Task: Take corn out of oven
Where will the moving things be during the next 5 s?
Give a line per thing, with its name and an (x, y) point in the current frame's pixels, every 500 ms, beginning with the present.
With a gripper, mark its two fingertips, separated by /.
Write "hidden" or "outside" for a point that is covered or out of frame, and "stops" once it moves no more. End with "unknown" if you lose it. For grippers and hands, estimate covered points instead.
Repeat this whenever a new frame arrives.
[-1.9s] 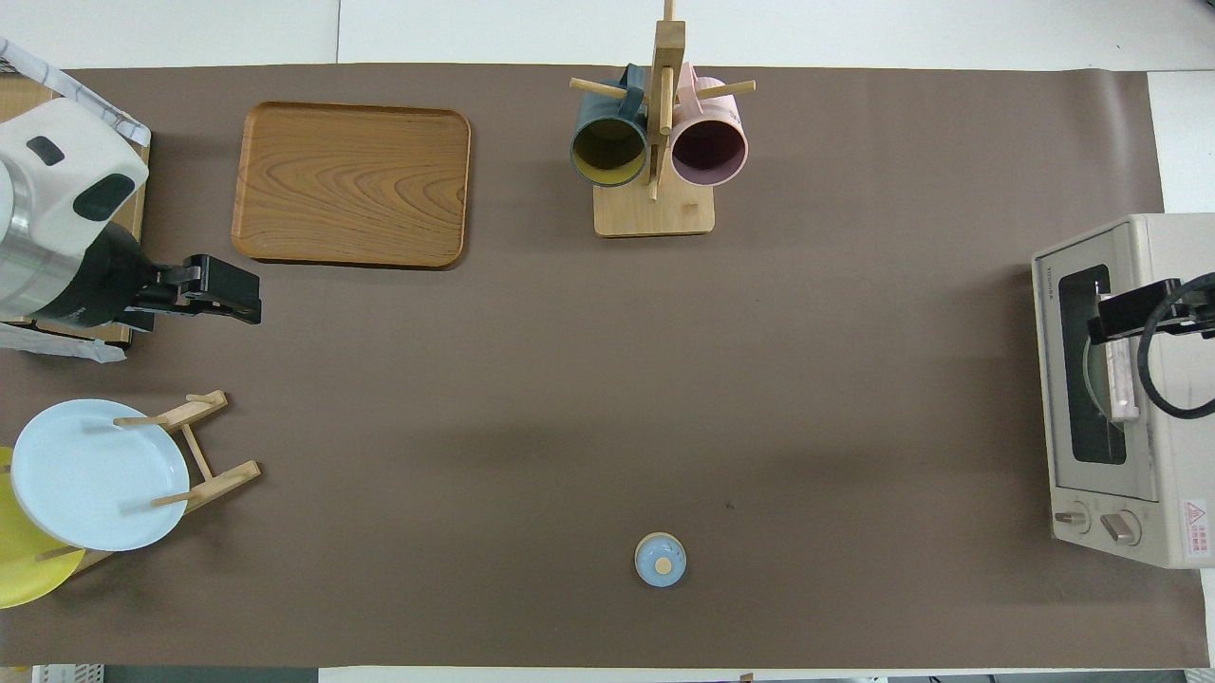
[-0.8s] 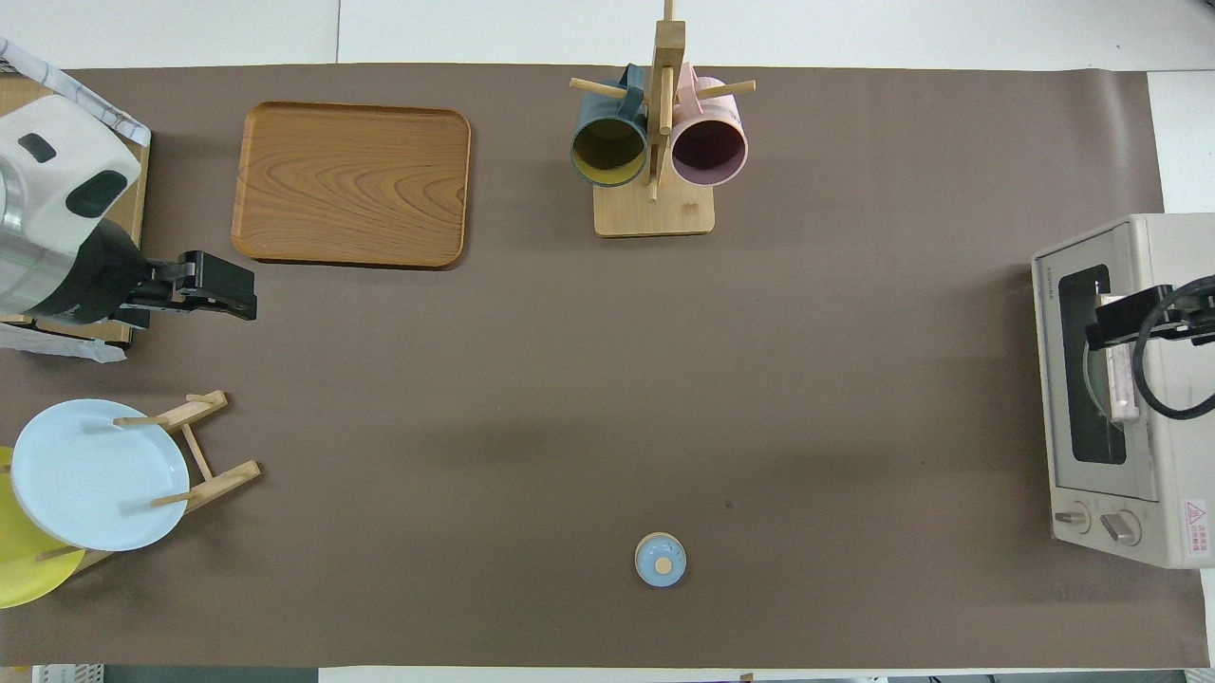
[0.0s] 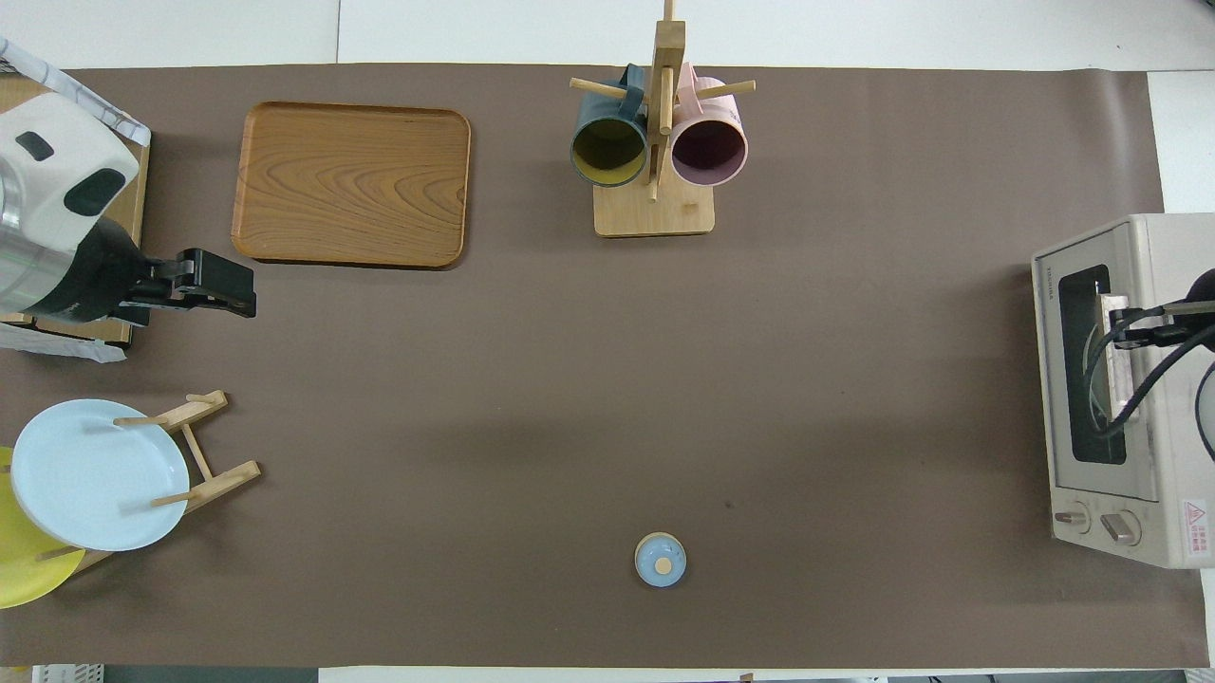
toaster oven door: (1095, 359) (1095, 359) (1095, 359) (1090, 359) (1067, 360) (1039, 363) (1018, 366) (1003, 369) (991, 372) stops
robot's right gripper: (1127, 336)/(1126, 336) (1133, 345)/(1132, 345) (1123, 356)/(1122, 356) (1110, 354)/(1110, 354) (1057, 354)/(1057, 354) (1000, 355)/(1000, 355) (954, 345)/(953, 345) (938, 343)/(938, 343) (919, 347)/(918, 347) (915, 353)/(914, 353) (902, 361)/(901, 361)

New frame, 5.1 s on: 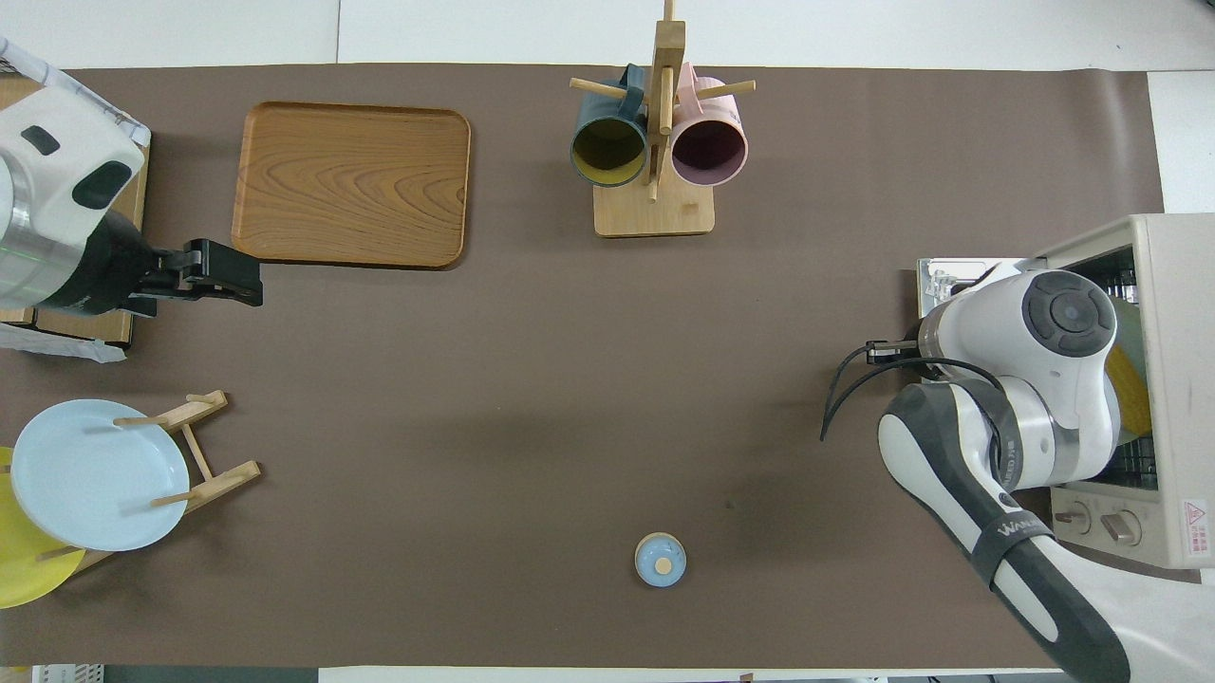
pale green plate: (1143, 366) hidden hidden (1084, 362) (1081, 362) (1080, 360) (1066, 352) (1031, 341) hidden (727, 387) (607, 414)
yellow corn cob: (1126, 370) hidden hidden hidden (1082, 360) (1082, 358) (1067, 350) (1031, 338) hidden (748, 378) (629, 409)
robot's right gripper: (896, 359)/(895, 359) (952, 351)/(917, 351) (1016, 367)/(981, 367) (1020, 368)/(990, 372) (1029, 370)/(1000, 375) (1028, 371)/(1007, 375) (1016, 370)/(1014, 371) (945, 365)/(943, 366) (832, 375)/(830, 376) (647, 389)/(645, 389) (537, 414)/(535, 414)

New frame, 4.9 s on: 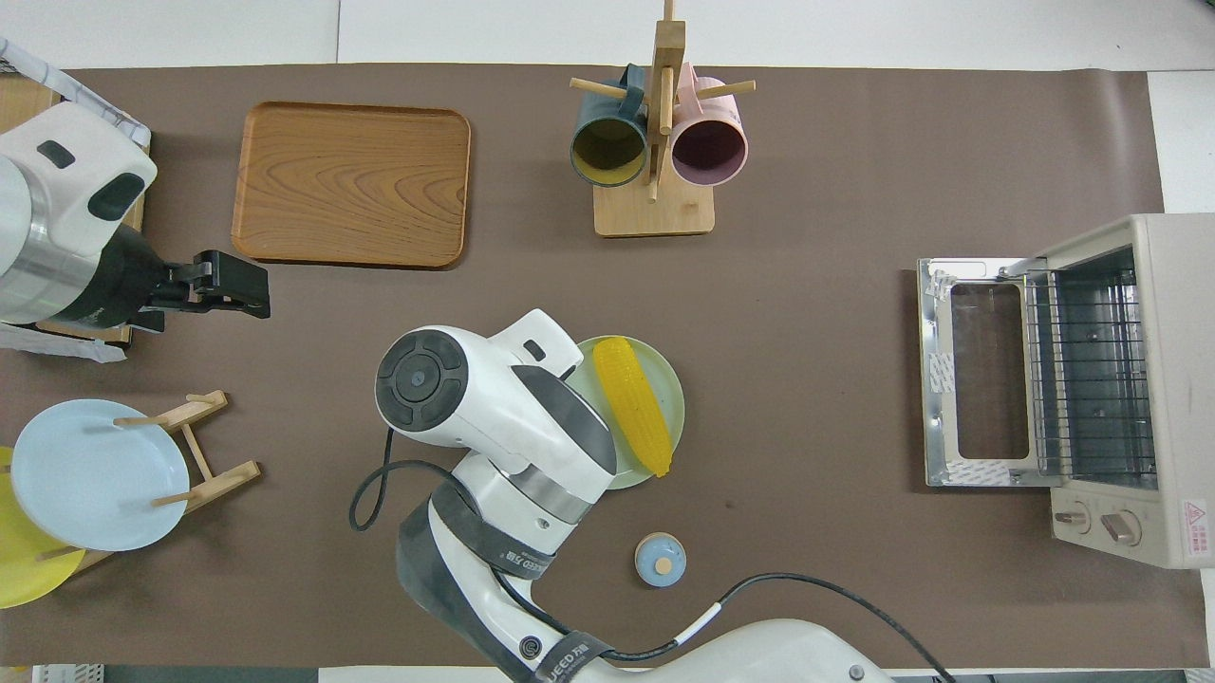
toaster oven door: (985, 372) (985, 372) (985, 372) (985, 372) (985, 372) (985, 372) (985, 372) (985, 372) (985, 372) (994, 370) (1073, 360)
pale green plate: (609, 412) (589, 431) stops
yellow corn cob: (632, 406) (607, 427) hidden hidden (591, 433) (596, 429) (596, 429) (596, 429) (600, 425) (602, 423) (540, 368)
robot's left gripper: (257, 299)/(160, 313) (257, 299)/(160, 314) (257, 299)/(160, 314) (299, 302)/(205, 323) (508, 334)/(430, 363) (593, 342)/(534, 381) (602, 357)/(548, 396) (608, 367)/(556, 406) (598, 376)/(566, 400) (594, 374)/(565, 396) (547, 315)/(513, 333)
robot's right gripper: (545, 410)/(543, 410) (525, 427)/(516, 426) (572, 401)/(519, 405) (754, 350)/(723, 351) (849, 364)/(848, 364) (887, 363)/(887, 363) (900, 365)/(899, 365) (915, 369)/(914, 369) (920, 370)/(919, 370) (984, 361)/(981, 362) (1104, 357)/(1094, 360)

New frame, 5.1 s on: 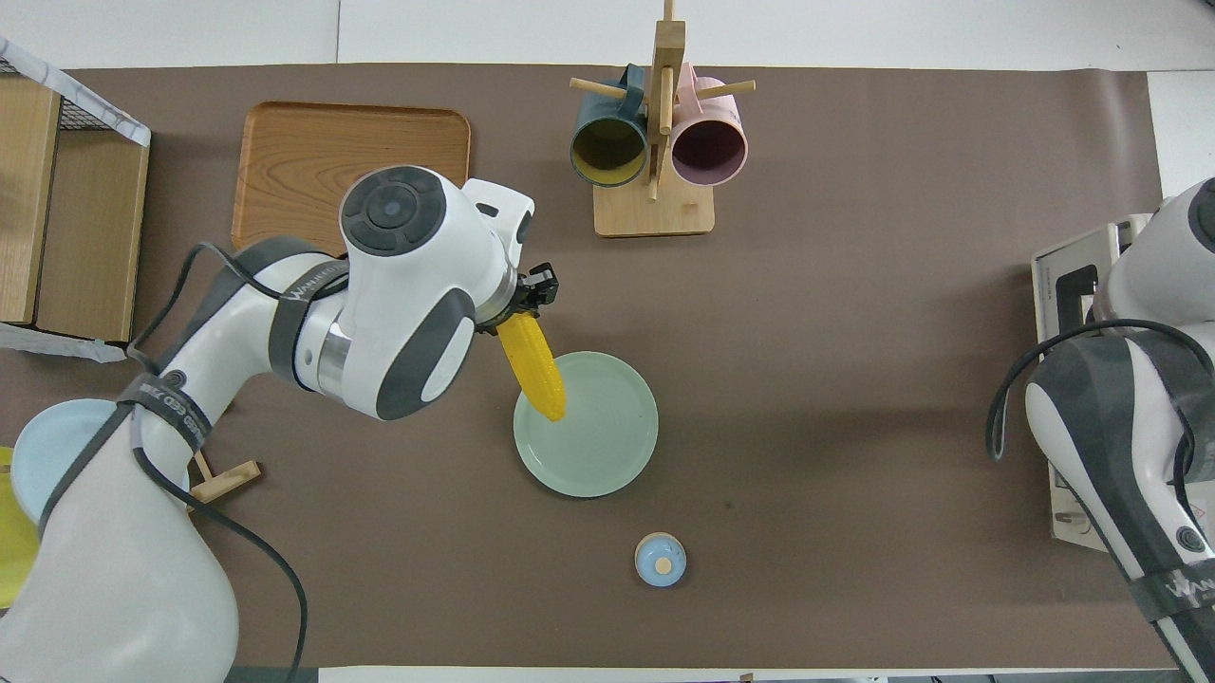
yellow corn cob: (530, 359) (419, 300) (374, 233) (367, 205) (372, 199) (374, 192) (382, 186) stops
robot's left gripper: (529, 301)/(494, 317) (434, 247)/(396, 252) (393, 186)/(358, 186) (386, 159)/(352, 160) (390, 158)/(357, 159) (392, 152)/(359, 153) (395, 138)/(336, 140) (359, 167)/(289, 171) (270, 258)/(183, 263) (226, 346)/(129, 353) (218, 340)/(118, 350)
robot's right gripper: (1106, 358)/(1095, 361) (1144, 378)/(1130, 382) (1154, 378)/(1121, 384) (1156, 328)/(1092, 335) (1144, 293)/(1042, 305) (1160, 305)/(1056, 312) (1181, 308)/(1075, 312) (1188, 307)/(1082, 310) (1201, 307)/(1094, 309) stops

